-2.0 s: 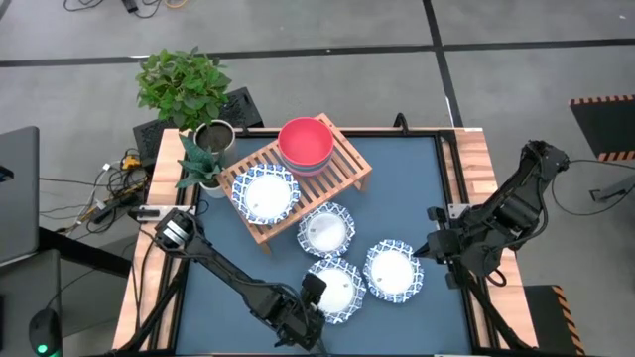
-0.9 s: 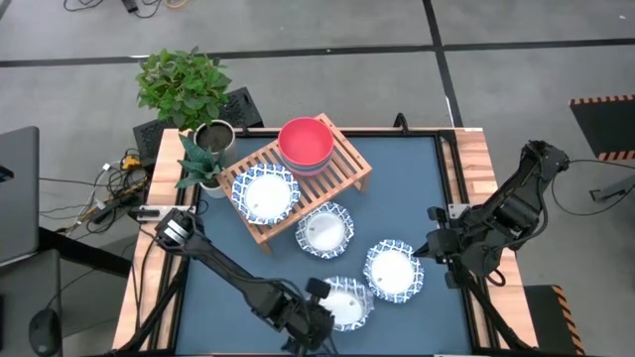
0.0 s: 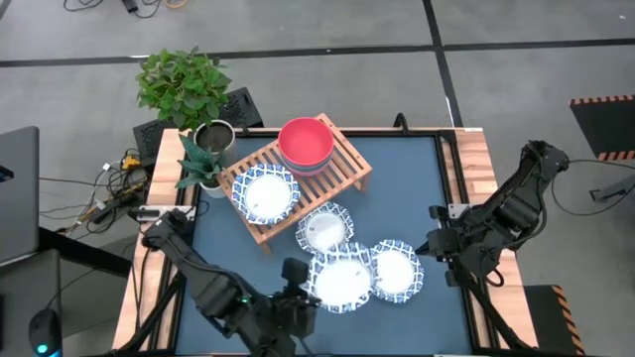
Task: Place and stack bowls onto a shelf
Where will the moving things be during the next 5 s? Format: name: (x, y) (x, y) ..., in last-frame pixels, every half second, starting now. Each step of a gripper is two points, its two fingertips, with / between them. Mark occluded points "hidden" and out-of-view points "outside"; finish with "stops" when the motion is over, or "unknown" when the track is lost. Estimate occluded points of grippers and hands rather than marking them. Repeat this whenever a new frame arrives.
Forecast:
blue patterned paper bowl: (341, 278) (329, 244) (317, 211) (303, 191) (286, 191) (268, 192) stops
robot's left gripper: (322, 303)/(322, 303) (300, 253)/(300, 253) (301, 234)/(301, 234) (293, 220)/(293, 220) (246, 209)/(246, 209) (252, 218)/(252, 218) (259, 218)/(259, 218) (258, 213)/(259, 222) (261, 207)/(263, 221) (272, 221)/(272, 222) (273, 225)/(273, 225)

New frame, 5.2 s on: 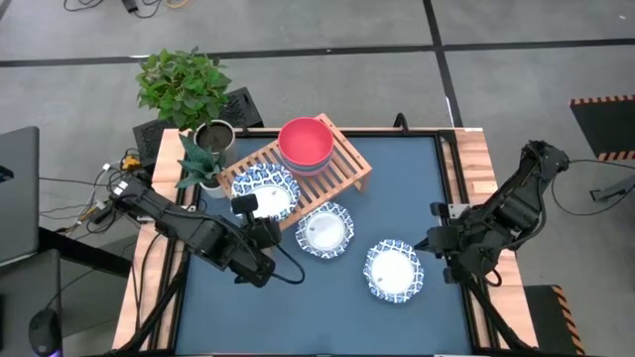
robot's left gripper: (271, 226)/(271, 226) (280, 221)/(280, 221) (274, 221)/(274, 221) (271, 227)/(271, 227) (270, 230)/(270, 230) (274, 243)/(274, 243) (306, 270)/(308, 282) (322, 257)/(324, 272) (338, 284)/(337, 299) (339, 279)/(339, 292) (333, 270)/(335, 283)
robot's right gripper: (416, 249)/(416, 249) (372, 256)/(372, 255) (298, 253)/(298, 252) (278, 217)/(278, 216) (284, 229)/(284, 228) (361, 228)/(362, 227) (438, 209)/(439, 205) (449, 217)/(450, 213) (451, 221)/(452, 217) stops

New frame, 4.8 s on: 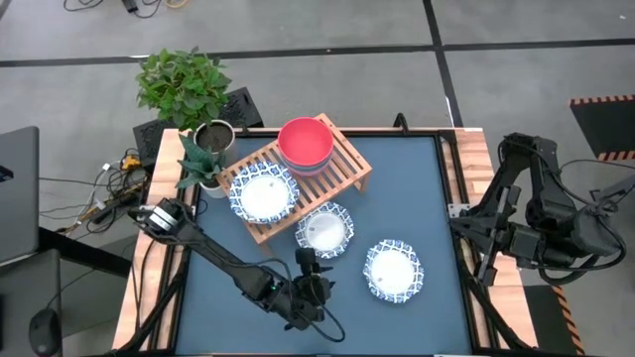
blue patterned paper bowl: (325, 230) (325, 230) (325, 230) (325, 230) (325, 230) (325, 230) (326, 232) (331, 240) (337, 264) (347, 265) (328, 241)
robot's left gripper: (335, 270)/(336, 283) (332, 270)/(333, 282) (331, 266)/(332, 280) (330, 256)/(333, 270) (324, 253)/(326, 267) (321, 248)/(322, 261) (319, 249)/(320, 257) (319, 257)/(319, 257) (328, 283)/(328, 283) (339, 307)/(339, 307) (306, 259)/(306, 259)

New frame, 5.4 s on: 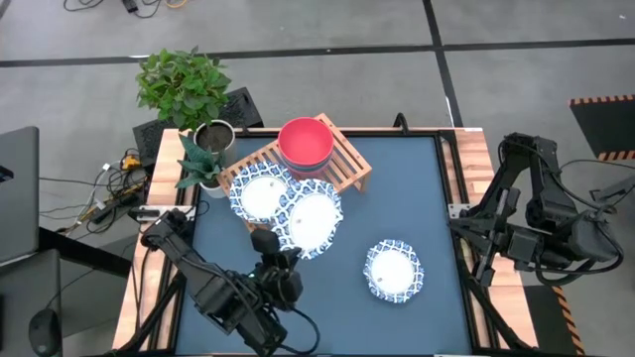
blue patterned paper bowl: (307, 219) (276, 188) (259, 180) (260, 193) (259, 184) (261, 187) stops
robot's left gripper: (302, 251)/(302, 251) (275, 242)/(275, 242) (249, 212)/(249, 212) (249, 226)/(249, 226) (254, 209)/(254, 209) (258, 208)/(258, 210) (257, 206)/(257, 220) (258, 213)/(260, 229) (274, 223)/(277, 240) (294, 240)/(294, 258) (297, 246)/(296, 265)
robot's right gripper: (449, 224)/(450, 220) (448, 223)/(449, 219) (447, 223)/(448, 218) (447, 223)/(448, 218) (446, 223)/(447, 219) (445, 224)/(446, 220) (445, 223)/(446, 219) (435, 215)/(436, 211) (408, 250)/(409, 239) (415, 292)/(412, 282) (417, 295)/(414, 285)

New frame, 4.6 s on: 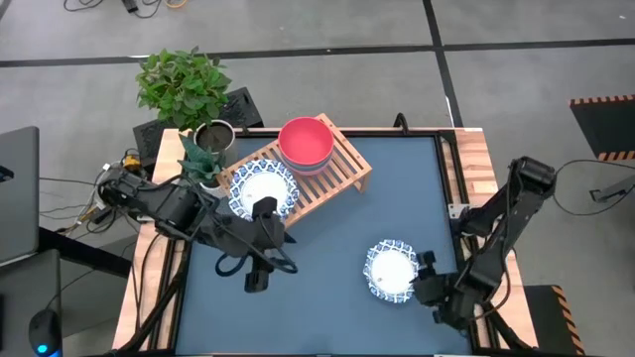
blue patterned paper bowl: (392, 271) (397, 275) (392, 270) (392, 270) (392, 270) (392, 272) (387, 271) (384, 269) (380, 268) stops
robot's left gripper: (296, 243)/(295, 261) (297, 246)/(296, 265) (297, 245)/(295, 264) (300, 255)/(298, 273) (303, 261)/(300, 281) (319, 283)/(315, 303) (330, 289)/(327, 309) (336, 293)/(332, 312) (343, 291)/(340, 309) (354, 294)/(352, 310) (362, 291)/(361, 307)
robot's right gripper: (414, 293)/(411, 283) (417, 297)/(414, 287) (416, 305)/(413, 294) (415, 304)/(412, 293) (413, 302)/(410, 292) (410, 297)/(407, 288) (406, 295)/(403, 285) (398, 290)/(395, 281) (387, 297)/(383, 288) (387, 299)/(383, 290) (405, 254)/(408, 245)

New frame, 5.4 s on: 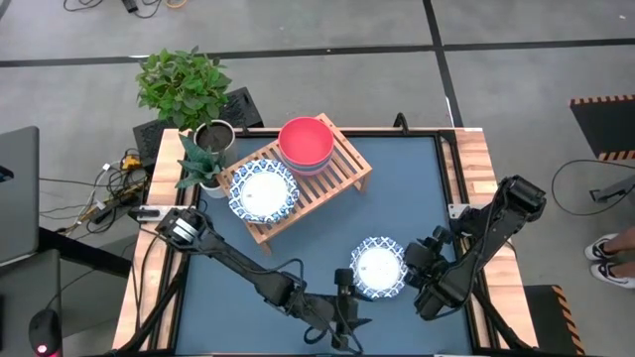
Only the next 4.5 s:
blue patterned paper bowl: (379, 267) (379, 267) (379, 267) (379, 267) (378, 267) (378, 267) (365, 275) (343, 289) (332, 297) (331, 297)
robot's left gripper: (372, 303)/(371, 320) (366, 301)/(365, 318) (358, 298)/(358, 315) (355, 298)/(356, 315) (355, 300)/(356, 317) (355, 301)/(355, 317) (355, 301)/(355, 318) (347, 296)/(347, 312) (328, 298)/(325, 315) (315, 311)/(310, 326)
robot's right gripper: (413, 246)/(418, 237) (411, 248)/(417, 240) (386, 258)/(389, 249) (384, 247)/(389, 238) (400, 251)/(407, 244) (388, 244)/(394, 237) (402, 254)/(407, 250) (372, 262)/(375, 257) stops

